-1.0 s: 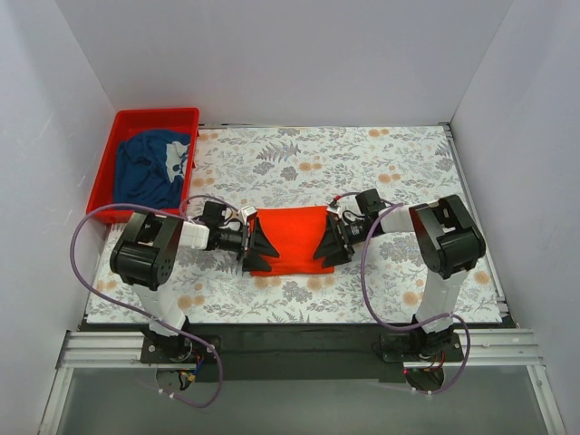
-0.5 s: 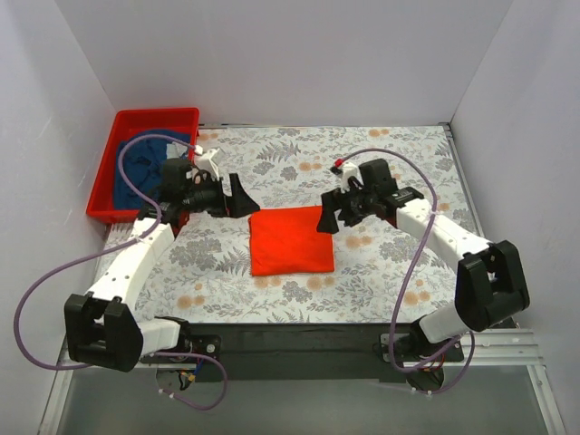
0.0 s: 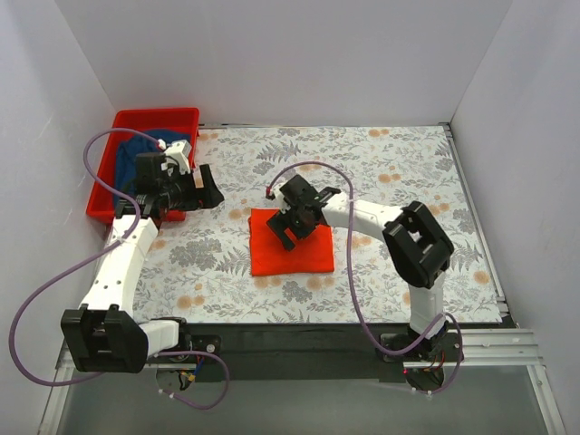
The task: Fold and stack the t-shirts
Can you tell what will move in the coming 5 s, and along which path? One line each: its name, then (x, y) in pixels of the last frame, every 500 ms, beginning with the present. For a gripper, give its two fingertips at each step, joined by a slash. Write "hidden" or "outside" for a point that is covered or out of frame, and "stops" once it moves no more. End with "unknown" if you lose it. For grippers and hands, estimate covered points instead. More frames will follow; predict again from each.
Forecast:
folded orange t-shirt: (291, 240) (352, 230) (422, 218) (426, 217) (426, 217) (426, 217) (427, 209) (427, 191) (424, 172) (420, 159) (418, 150)
robot's right gripper: (287, 245)/(306, 227) (345, 239)/(364, 223) (418, 227)/(437, 211) (432, 198)/(453, 182) (420, 245)/(449, 241) (413, 260)/(442, 259) (416, 242)/(445, 242) (414, 218)/(442, 219) (411, 198)/(438, 199) (408, 184)/(434, 184) (407, 175)/(433, 176)

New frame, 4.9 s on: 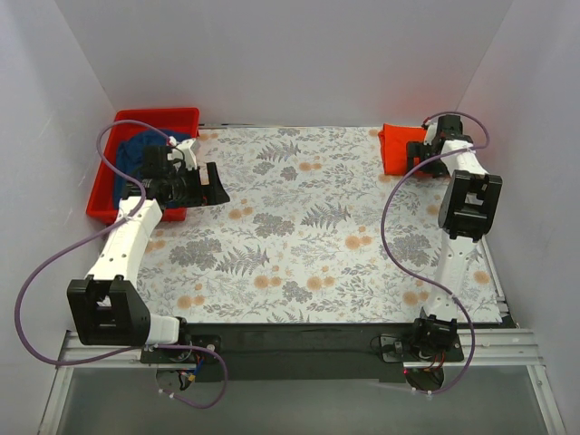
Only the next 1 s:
robot's left gripper: (203, 201)/(229, 198) (205, 197)/(231, 194) (210, 178)/(235, 177)
robot's right gripper: (407, 176)/(433, 176) (409, 166)/(435, 164) (389, 177)/(417, 165)

